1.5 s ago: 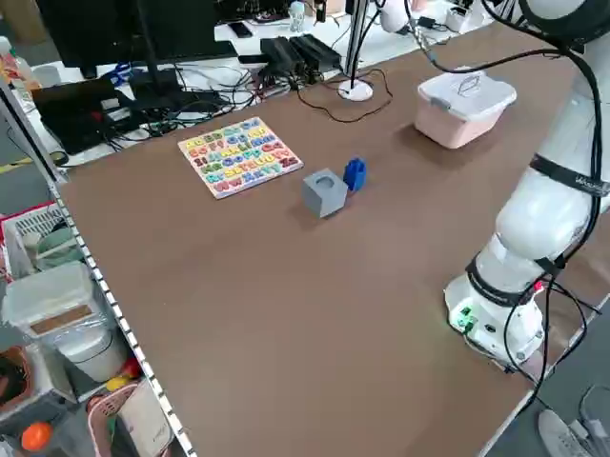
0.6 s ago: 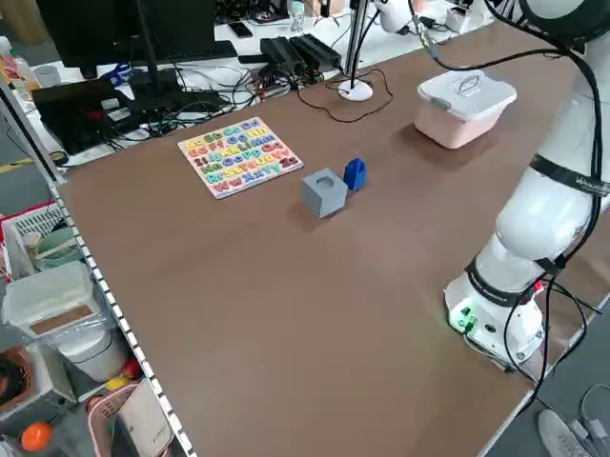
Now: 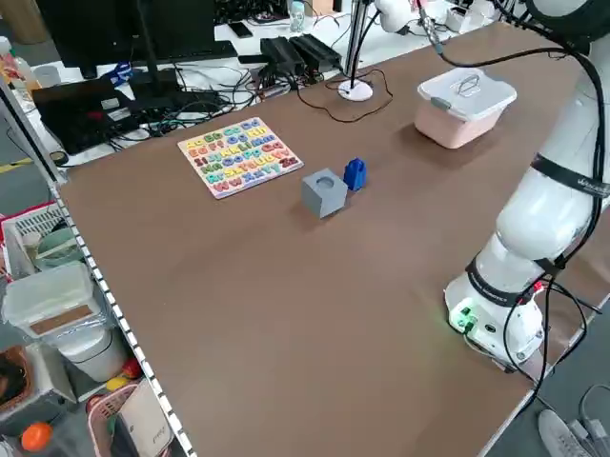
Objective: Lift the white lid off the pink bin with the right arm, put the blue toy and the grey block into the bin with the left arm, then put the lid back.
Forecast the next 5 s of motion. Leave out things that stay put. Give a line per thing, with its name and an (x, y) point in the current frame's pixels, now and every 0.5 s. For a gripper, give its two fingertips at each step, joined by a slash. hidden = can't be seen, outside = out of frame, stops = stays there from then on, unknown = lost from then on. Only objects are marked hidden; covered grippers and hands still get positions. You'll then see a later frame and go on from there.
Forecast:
left gripper: outside outside outside (326, 32)/(353, 23) (324, 42)/(352, 33) (323, 50)/(351, 42) (322, 55)/(350, 47) (322, 56)/(350, 47) stops
right gripper: outside outside outside (460, 50)/(488, 58) (458, 62)/(487, 70) (456, 59)/(483, 68) (455, 60)/(482, 69) (456, 66)/(484, 75) (458, 67)/(486, 76) (460, 66)/(487, 75) (461, 64)/(488, 73)

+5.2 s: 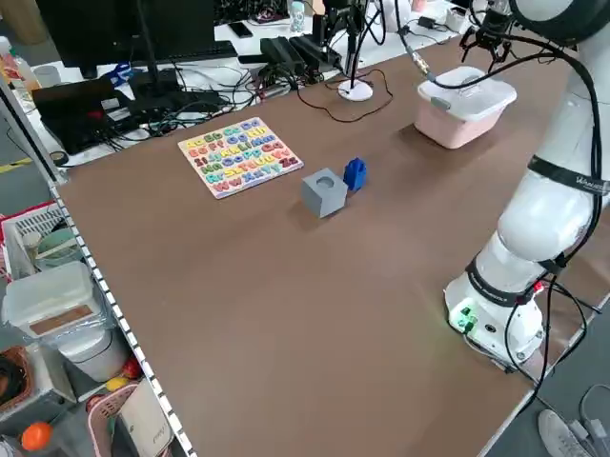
white lid with handle: (467, 92) (467, 92) (467, 92) (467, 92) (468, 88) (474, 69) (479, 50) (485, 33) (491, 29) (498, 25) (502, 21)
blue toy: (355, 174) (355, 174) (355, 174) (355, 174) (355, 174) (355, 174) (355, 174) (355, 174) (355, 174) (355, 174) (365, 153)
left gripper: (324, 61)/(351, 52) (324, 61)/(351, 53) (326, 66)/(351, 58) (329, 72)/(352, 65) (332, 80)/(354, 73) (337, 97)/(358, 89) (342, 113)/(362, 105) (346, 130)/(366, 122) (347, 146)/(366, 139) (348, 162)/(367, 157) (359, 144)/(376, 139)
right gripper: (462, 63)/(489, 72) (461, 72)/(487, 81) (460, 75)/(483, 83) (460, 77)/(479, 83) (462, 74)/(476, 80) (469, 54)/(480, 59) (476, 35)/(484, 38) (483, 18)/(488, 20) (490, 14)/(496, 16) (497, 9)/(503, 11) outside

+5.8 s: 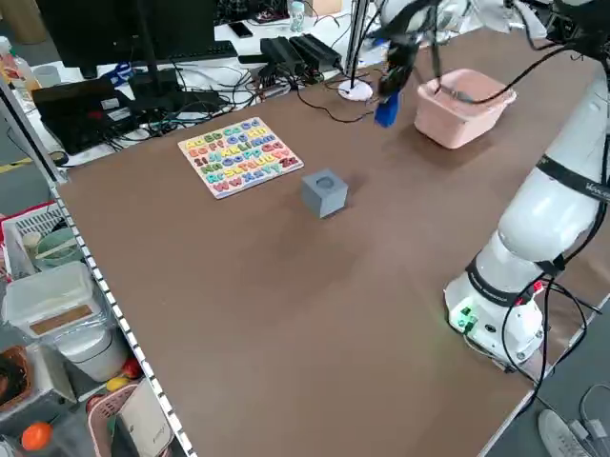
blue toy: (386, 110) (453, 66) (460, 85) hidden hidden hidden hidden hidden hidden hidden hidden
left gripper: (382, 100)/(396, 95) (452, 58)/(461, 56) (460, 78)/(468, 75) (434, 92)/(444, 87) (400, 106)/(412, 97) (366, 119)/(380, 108) (351, 141)/(363, 132) (337, 164)/(345, 157) (327, 177)/(334, 171) (325, 175)/(332, 170) (323, 174)/(330, 170)

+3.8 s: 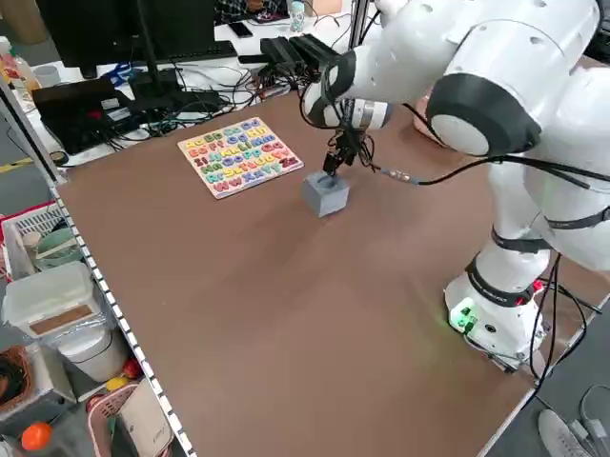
white lid with handle: hidden hidden hidden hidden hidden hidden hidden hidden hidden (480, 47) (476, 64)
grey block with hole: (325, 192) (324, 190) (324, 187) (332, 178) (379, 142) (426, 106) (461, 81) (452, 98) (446, 109) stops
left gripper: (328, 177)/(335, 171) (326, 176)/(333, 171) (324, 174)/(331, 170) (332, 166)/(339, 162) (379, 131)/(386, 127) (426, 95)/(433, 91) (463, 67)/(471, 63) (461, 69)/(471, 62) (444, 63)/(454, 55) (409, 46)/(419, 38) (379, 31)/(395, 24)
right gripper: outside outside outside outside outside outside outside outside outside (479, 34)/(485, 36) (476, 52)/(481, 54)

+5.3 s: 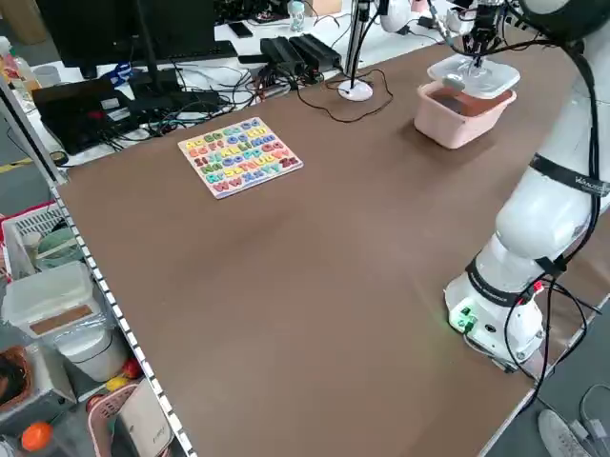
white lid with handle: (474, 74) (472, 81) (469, 87) stops
left gripper: (361, 22)/(380, 15) (356, 19)/(377, 12) (350, 15)/(374, 9) (347, 14)/(372, 7) stops
right gripper: (474, 63)/(479, 65) (470, 70)/(476, 72) (467, 77)/(473, 79) (465, 82)/(471, 84) (464, 82)/(470, 84) (464, 83)/(469, 85) (463, 76)/(473, 79) (463, 65)/(480, 69) (462, 54)/(487, 59) (465, 36)/(493, 40) outside

